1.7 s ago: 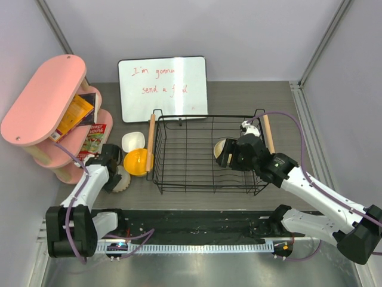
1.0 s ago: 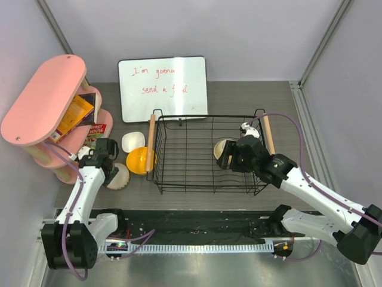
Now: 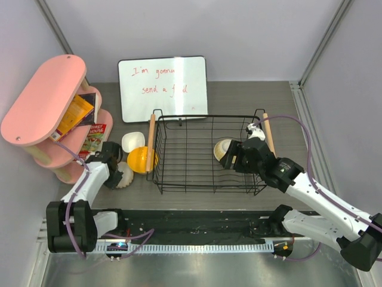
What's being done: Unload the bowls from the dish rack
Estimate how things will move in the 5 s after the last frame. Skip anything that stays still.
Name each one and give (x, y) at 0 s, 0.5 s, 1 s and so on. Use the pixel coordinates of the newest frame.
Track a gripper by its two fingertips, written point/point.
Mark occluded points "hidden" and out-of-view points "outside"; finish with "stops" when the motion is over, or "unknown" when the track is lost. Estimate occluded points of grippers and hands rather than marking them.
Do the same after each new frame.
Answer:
white bowl with brown rim: (121, 175) (118, 167) (116, 159) (123, 152) (136, 150) (142, 150) (142, 151) (144, 156) stops
robot's left gripper: (113, 188)/(115, 185) (116, 187)/(116, 187) (106, 170)/(106, 170) (115, 161)/(115, 160) (130, 153)/(130, 153) (133, 157)/(133, 157) (131, 160)/(132, 159) (125, 166)/(137, 159) (117, 133)/(129, 125) (186, 130)/(200, 128) (207, 138)/(220, 136)
robot's right gripper: (221, 161)/(235, 163) (221, 161)/(235, 164) (221, 161)/(235, 164) (221, 161)/(235, 164) (221, 163)/(236, 166) (222, 163)/(236, 166) (222, 163)/(236, 166) (222, 162)/(236, 165) (223, 162)/(237, 165) (225, 150)/(240, 153) (228, 153)/(245, 155)

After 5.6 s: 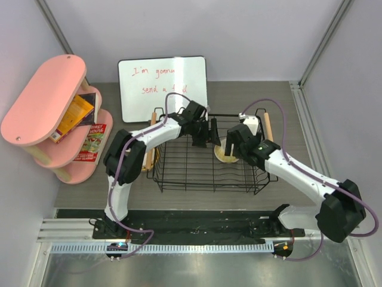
robot's left gripper: (208, 147)/(221, 145) (207, 152)/(219, 149) (209, 153)/(221, 149) (208, 153)/(220, 149) (207, 151)/(220, 147) (207, 145)/(219, 142) (209, 146)/(220, 142) (210, 149)/(218, 144) (204, 151)/(216, 147) (196, 146)/(210, 142) (195, 148)/(208, 143)
robot's right gripper: (230, 149)/(248, 151) (226, 147)/(243, 147) (223, 143)/(239, 144) (221, 143)/(236, 144) (221, 142)/(235, 143) (221, 142)/(235, 143) (221, 143)/(235, 145) (219, 145)/(233, 147) (207, 155)/(221, 155) (215, 142)/(230, 142) (222, 142)/(237, 142)

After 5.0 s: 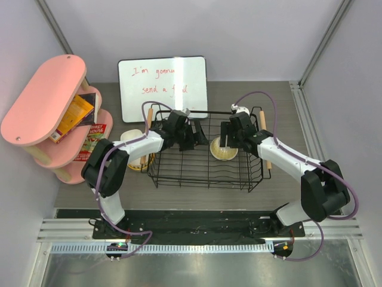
yellow patterned bowl: (224, 148) (222, 147) (220, 146) (217, 146) (217, 144) (218, 148) (222, 154) (227, 161) stops
black wire dish rack: (207, 148) (207, 148) (207, 148) (206, 147) (206, 145) (206, 148) (207, 152) (209, 156) stops
robot's left gripper: (194, 147)/(208, 143) (191, 147)/(204, 142) (193, 148)/(206, 143) (197, 146)/(209, 141) (202, 145)/(212, 140) (205, 145)/(214, 140) (215, 158)/(223, 153) (212, 161)/(222, 155) (211, 158)/(221, 152) (213, 159)/(224, 153) (213, 161)/(224, 155)
robot's right gripper: (222, 141)/(237, 142) (226, 141)/(232, 141) (226, 138)/(226, 138) (222, 138)/(222, 138) (222, 135)/(222, 135) (220, 135)/(220, 135) (218, 145)/(218, 145) (219, 148)/(224, 149) (227, 147)/(235, 148) (231, 158)/(239, 158) (229, 153)/(236, 153)

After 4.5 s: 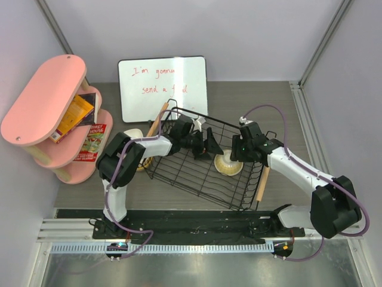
yellow patterned bowl: (229, 163) (227, 161) (224, 158) (224, 158) (224, 158) (224, 158) (225, 159) (222, 157) (215, 150) (202, 140) (181, 137)
robot's left gripper: (213, 159)/(223, 153) (213, 161)/(224, 155) (215, 163)/(225, 156) (215, 163)/(224, 157) (216, 163)/(224, 155) (216, 163)/(224, 155) (216, 163)/(224, 155) (214, 161)/(223, 155) (207, 143)/(217, 138) (195, 131)/(207, 128) (172, 131)/(187, 130)
robot's right gripper: (231, 158)/(239, 158) (229, 153)/(236, 154) (225, 147)/(232, 148) (227, 148)/(233, 149) (228, 150)/(234, 151) (227, 149)/(234, 150) (223, 147)/(229, 148) (223, 150)/(230, 151) (229, 160)/(237, 162) (238, 160)/(246, 161) (244, 150)/(252, 151)

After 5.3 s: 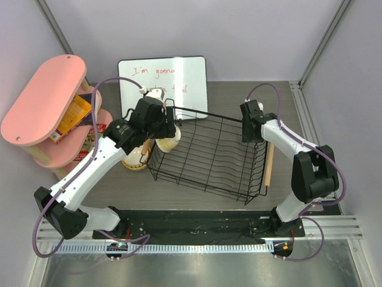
yellow patterned bowl: (168, 138) (144, 129) hidden hidden hidden (130, 154) (131, 154) (134, 154) stops
black wire dish rack: (211, 152) (214, 149) (214, 148) (215, 148) (217, 148) (218, 148) (218, 148) (221, 149) (226, 149) stops
robot's left gripper: (160, 129)/(175, 129) (139, 118)/(156, 119) (113, 118)/(132, 119) (120, 129)/(135, 133) (124, 136)/(137, 142) (124, 145)/(137, 151) (124, 144)/(140, 151) (123, 145)/(142, 153) (121, 138)/(145, 142) (143, 129)/(166, 132) (156, 130)/(178, 132)
robot's right gripper: (248, 141)/(255, 141) (245, 138)/(252, 138) (241, 125)/(249, 126) (238, 128)/(246, 129) (237, 132)/(245, 134) (236, 134)/(244, 136) (236, 137)/(244, 138) (235, 137)/(244, 139) (235, 136)/(244, 138) (234, 148)/(241, 150) (208, 155)/(216, 155)

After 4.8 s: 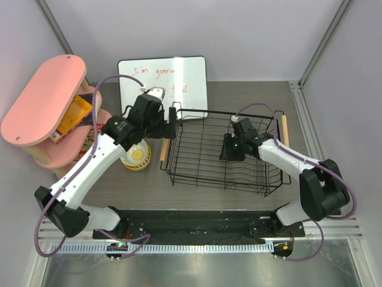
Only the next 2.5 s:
black wire dish rack: (226, 149) (226, 149) (223, 149) (214, 148) stops
robot's left gripper: (152, 129)/(175, 131) (154, 133)/(174, 136) (163, 137)/(168, 138) (153, 142)/(158, 142) (141, 133)/(160, 132) (132, 140)/(150, 135)
robot's right gripper: (220, 158)/(228, 159) (204, 150)/(212, 150) (212, 140)/(220, 141) (214, 145)/(223, 146) (220, 142)/(229, 143) (233, 141)/(243, 142)

